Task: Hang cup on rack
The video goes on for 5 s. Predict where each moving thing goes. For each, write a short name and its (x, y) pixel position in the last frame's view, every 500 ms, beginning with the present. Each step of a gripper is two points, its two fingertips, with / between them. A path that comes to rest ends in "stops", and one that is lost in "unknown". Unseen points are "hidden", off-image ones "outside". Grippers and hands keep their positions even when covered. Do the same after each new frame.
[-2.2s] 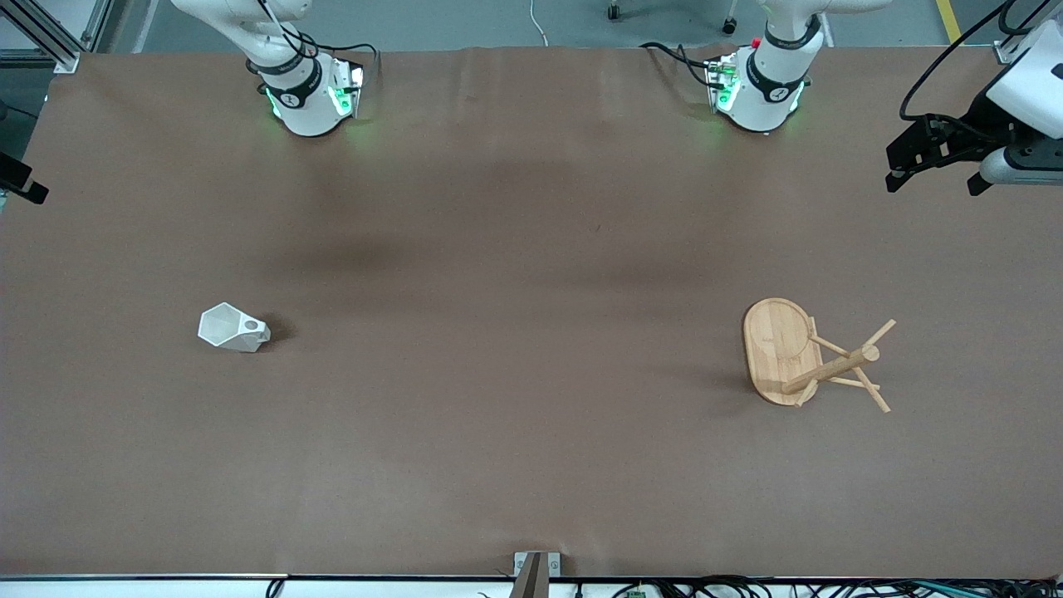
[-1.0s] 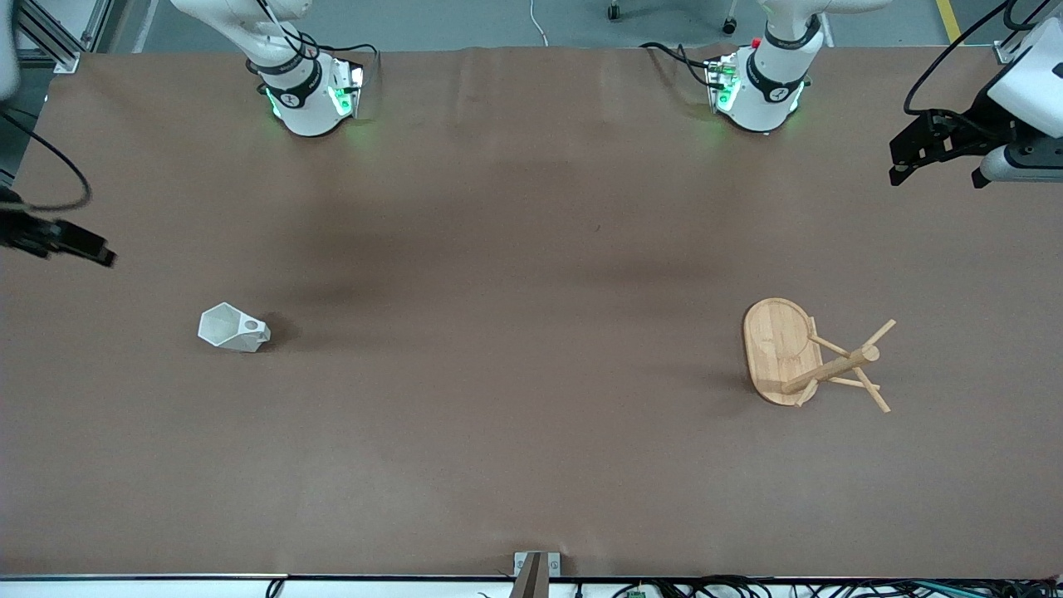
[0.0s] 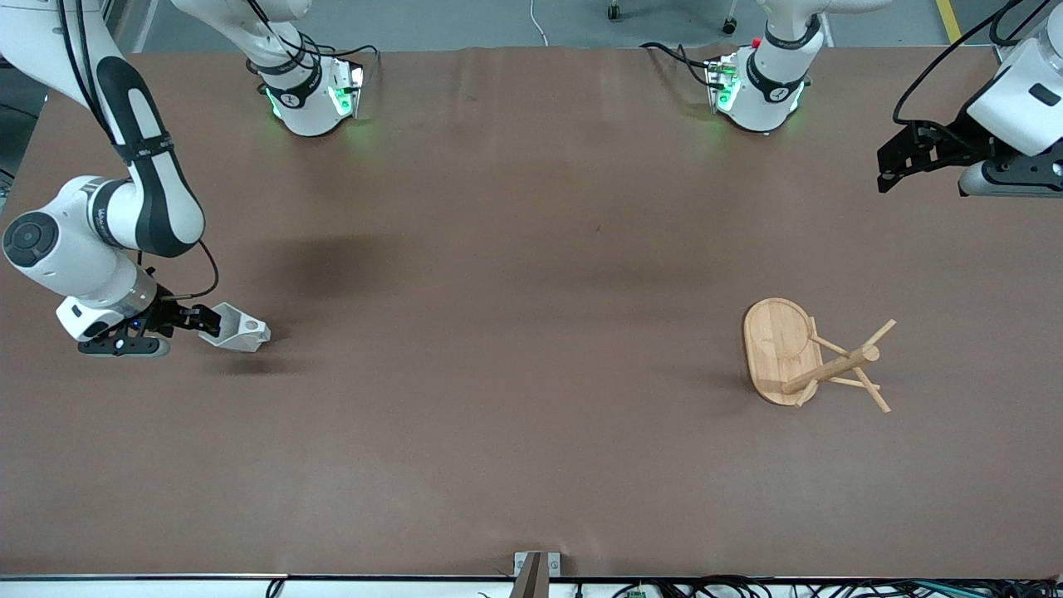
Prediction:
white faceted cup: (233, 327) (233, 327) (233, 328) (240, 323) (254, 312) (361, 282) (415, 237) (440, 202) (438, 192) stops
robot's left gripper: (884, 187)/(959, 189) (860, 194)/(933, 200) (740, 220)/(805, 240) (662, 221)/(720, 248) (583, 195)/(634, 231) (519, 189)/(559, 237) (466, 165)/(499, 219) (448, 160)/(477, 214) (448, 165)/(475, 219) (444, 169)/(466, 216) (444, 172)/(463, 214)
robot's right gripper: (169, 332)/(213, 332) (187, 333)/(220, 333) (208, 333)/(215, 333) (207, 332)/(209, 332) (221, 321)/(223, 321) (347, 295)/(349, 294) (418, 235)/(419, 234) (436, 219)/(437, 217) (436, 206)/(436, 204) stops

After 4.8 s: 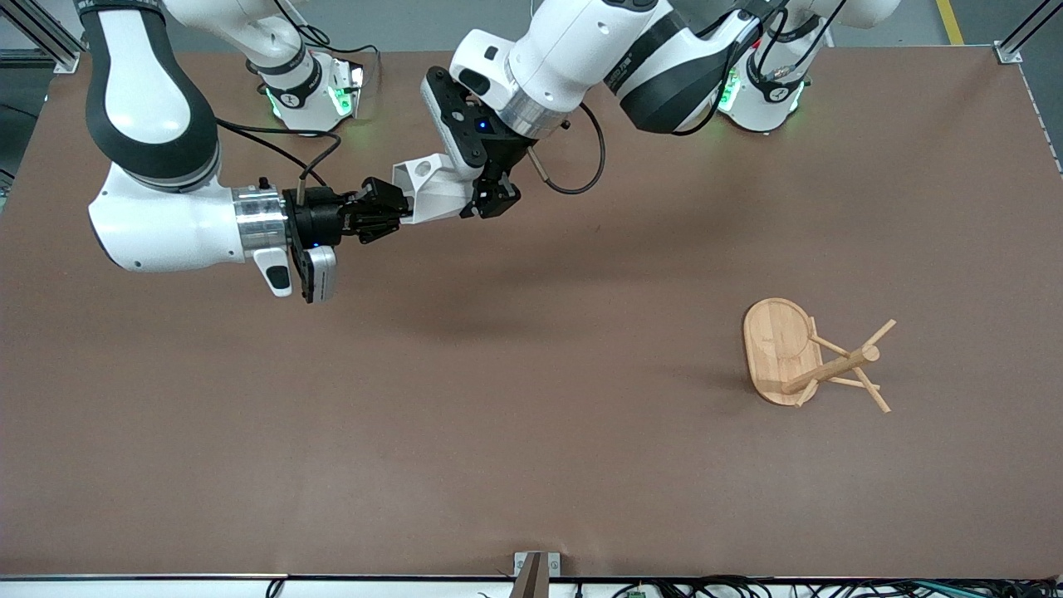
white faceted cup: (433, 188) (435, 191) (435, 196) (483, 245) (588, 285) (676, 306) (732, 317) (751, 322) (769, 327) (788, 333) (797, 340)
robot's left gripper: (444, 172)/(463, 214) (445, 174)/(464, 216) (448, 180)/(467, 222) (480, 215)/(511, 253) (577, 251)/(619, 277) (662, 272)/(705, 289) (721, 286)/(761, 303) (741, 290)/(779, 306) (755, 296)/(791, 312) (775, 305)/(812, 318) (779, 314)/(816, 326)
robot's right gripper: (433, 205)/(434, 204) (432, 201)/(436, 192) (366, 235)/(381, 211) (207, 265)/(242, 256) (77, 271)/(132, 268) (8, 252)/(71, 246) outside/(35, 233) outside/(46, 182) stops

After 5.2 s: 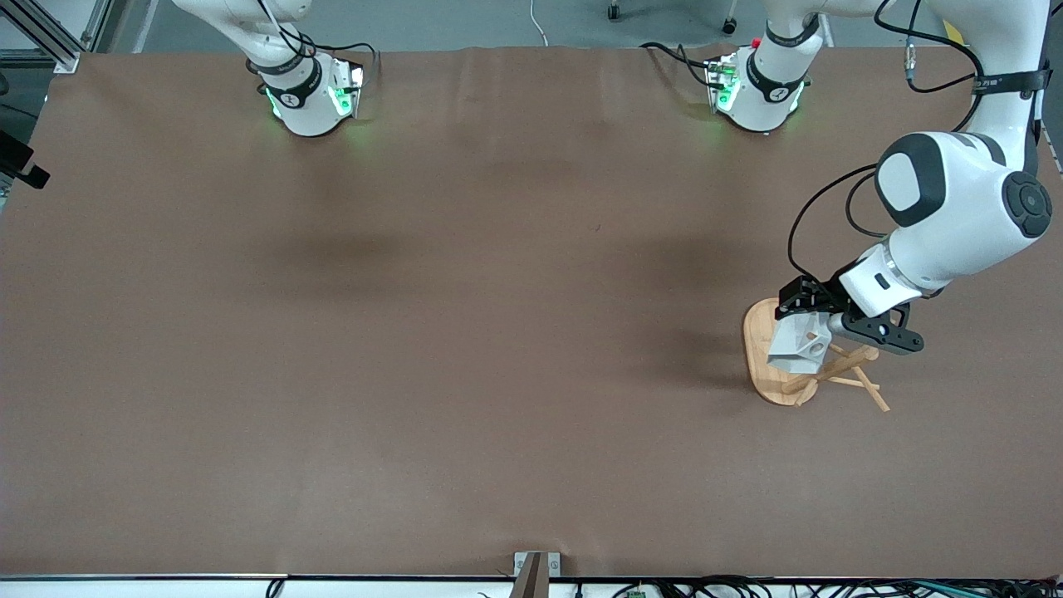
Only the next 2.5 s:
white faceted cup: (799, 342) (817, 376) (814, 364) stops
robot's left gripper: (780, 316)/(816, 328) (778, 315)/(825, 329) (818, 287)/(869, 296) (901, 248)/(970, 257) (897, 205)/(969, 212) (898, 188)/(974, 193)
robot's right gripper: outside/(43, 182) outside/(43, 182) outside/(43, 182) outside/(43, 183) outside/(35, 204) outside/(36, 206)

